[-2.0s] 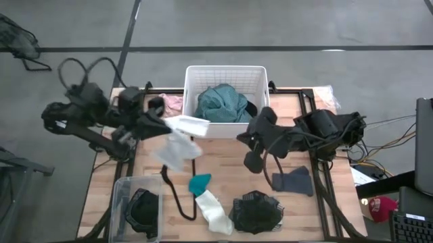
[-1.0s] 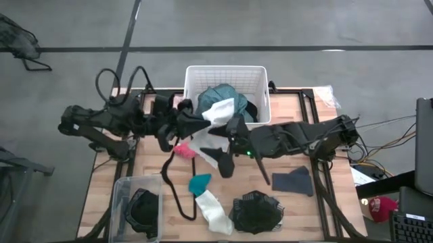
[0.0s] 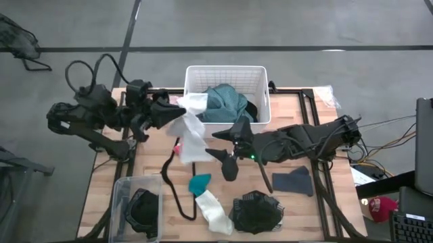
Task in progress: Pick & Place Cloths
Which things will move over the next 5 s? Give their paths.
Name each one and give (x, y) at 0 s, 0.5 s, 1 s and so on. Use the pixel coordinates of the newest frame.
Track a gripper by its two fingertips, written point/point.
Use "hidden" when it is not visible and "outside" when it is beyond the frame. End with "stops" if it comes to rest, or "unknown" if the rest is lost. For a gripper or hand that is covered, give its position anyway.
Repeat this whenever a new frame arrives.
white cloth: (191, 128) (210, 143) (211, 142) (220, 153) (241, 189) (250, 205) (258, 213) stops
robot's left gripper: (186, 109)/(186, 110) (203, 125)/(202, 125) (199, 129)/(198, 129) (202, 134)/(198, 141) (203, 139)/(198, 149) (203, 141)/(198, 151) (203, 141)/(198, 150) (203, 142)/(198, 152) (202, 143)/(198, 153) stops
robot's right gripper: (206, 150)/(212, 136) (199, 142)/(208, 125) (205, 141)/(206, 137) (219, 156)/(219, 156) (251, 201)/(251, 200) (259, 214)/(259, 213) (261, 216)/(262, 215) (259, 216)/(260, 216) (259, 220)/(261, 213) (270, 204)/(273, 194) (283, 187)/(288, 179)

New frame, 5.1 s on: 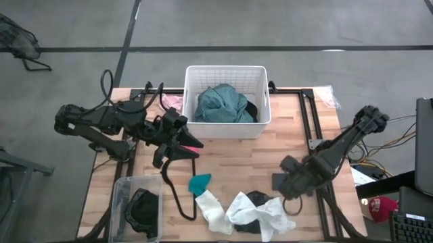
dark blue sock: (294, 182) (294, 182) (293, 182) (291, 182) (285, 180) (283, 180) (280, 179) stops
robot's left gripper: (203, 146)/(199, 155) (203, 145)/(200, 154) (203, 145)/(200, 154) (203, 145)/(200, 154) (204, 144)/(200, 154) (193, 160)/(189, 168) (134, 194)/(134, 204) (136, 204)/(139, 216) (140, 200)/(142, 213) (138, 206)/(139, 218) (142, 209)/(140, 222)
robot's right gripper: (286, 185)/(292, 178) (291, 180)/(300, 175) (290, 183)/(300, 178) (293, 181)/(295, 181) (286, 179)/(286, 179) (285, 178)/(287, 177) (279, 174)/(287, 171) stops

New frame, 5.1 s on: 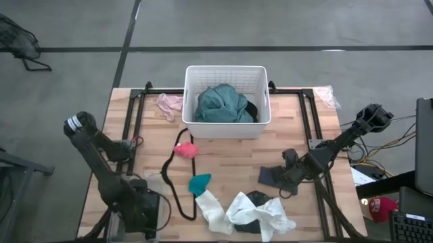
black underwear: (143, 215) (144, 214) (144, 213) (150, 180) (171, 158) (189, 154) (201, 157) (227, 183) (253, 211) (259, 221) (257, 219)
robot's left gripper: (143, 207)/(142, 220) (141, 212)/(141, 216) (140, 206)/(140, 207) (144, 174)/(144, 174) (164, 150)/(164, 151) (196, 156)/(196, 156) (201, 163)/(201, 164) (201, 160)/(201, 166) (202, 157)/(201, 170) stops
robot's right gripper: (277, 173)/(287, 170) (276, 173)/(287, 170) (269, 173)/(277, 169) (254, 160)/(260, 153) (229, 156)/(235, 142) (197, 159)/(206, 139) (200, 153)/(201, 150) (224, 163)/(224, 162) (253, 204)/(253, 203) (262, 217)/(263, 217) (262, 213)/(262, 213)

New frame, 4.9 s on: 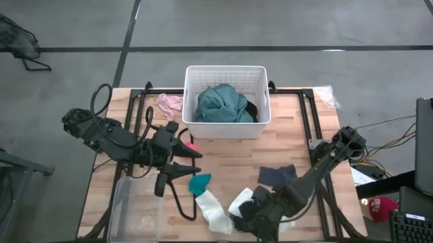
dark blue sock: (279, 179) (279, 179) (279, 179) (279, 179) (279, 179) (279, 179) (279, 179) (279, 179) (272, 173) (260, 158) (242, 157)
robot's right gripper: (264, 213)/(264, 212) (262, 214)/(263, 213) (261, 217)/(265, 210) (263, 206)/(269, 195) (274, 187)/(283, 179) (282, 178)/(294, 176) (282, 177)/(294, 176) (282, 178)/(290, 177) (279, 174)/(280, 174) (267, 159)/(268, 159) (246, 152)/(246, 152)

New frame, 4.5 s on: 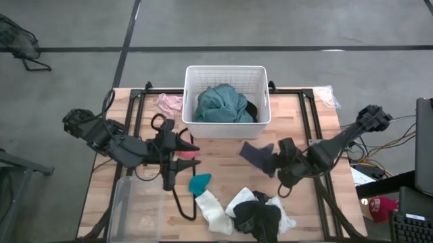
dark blue sock: (260, 158) (242, 157) (224, 157) (206, 156) (202, 156) (184, 166) (139, 188) (140, 196) (141, 203) (144, 206) (145, 207)
robot's left gripper: (199, 149)/(200, 161) (202, 153)/(205, 164) (200, 147)/(207, 163) (204, 151)/(210, 169) (207, 162)/(208, 165) (186, 172)/(186, 173) (136, 191)/(136, 193) (131, 205)/(132, 207) (130, 201)/(131, 210) (150, 187)/(151, 198) (181, 151)/(186, 160)
robot's right gripper: (267, 159)/(268, 159) (246, 152)/(246, 152) (222, 153)/(223, 153) (209, 156)/(210, 155) (206, 156)/(207, 155) (207, 157)/(211, 152) (206, 160)/(214, 152) (205, 157)/(214, 148) (205, 157)/(213, 148) (205, 153)/(212, 145) (216, 146)/(224, 135)

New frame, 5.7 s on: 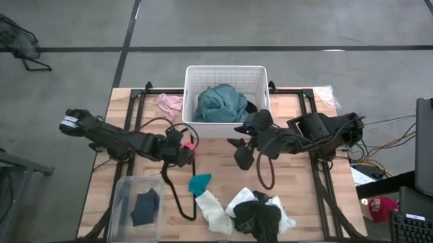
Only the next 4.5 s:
bright pink sock: (185, 150) (186, 150) (187, 150) (189, 151) (188, 155) (187, 159) (179, 168) (161, 185) (144, 202) (143, 222)
robot's left gripper: (181, 145)/(190, 149) (183, 149)/(190, 153) (184, 152)/(192, 155) (189, 155)/(194, 158) (192, 158)/(192, 158) (192, 162)/(192, 162) (174, 169)/(174, 169) (138, 197)/(138, 197) (137, 208)/(137, 210) (138, 203)/(140, 212)
robot's right gripper: (228, 139)/(234, 130) (228, 137)/(235, 127) (227, 135)/(235, 124) (228, 134)/(234, 124) (228, 134)/(234, 124) (228, 134)/(234, 125) stops

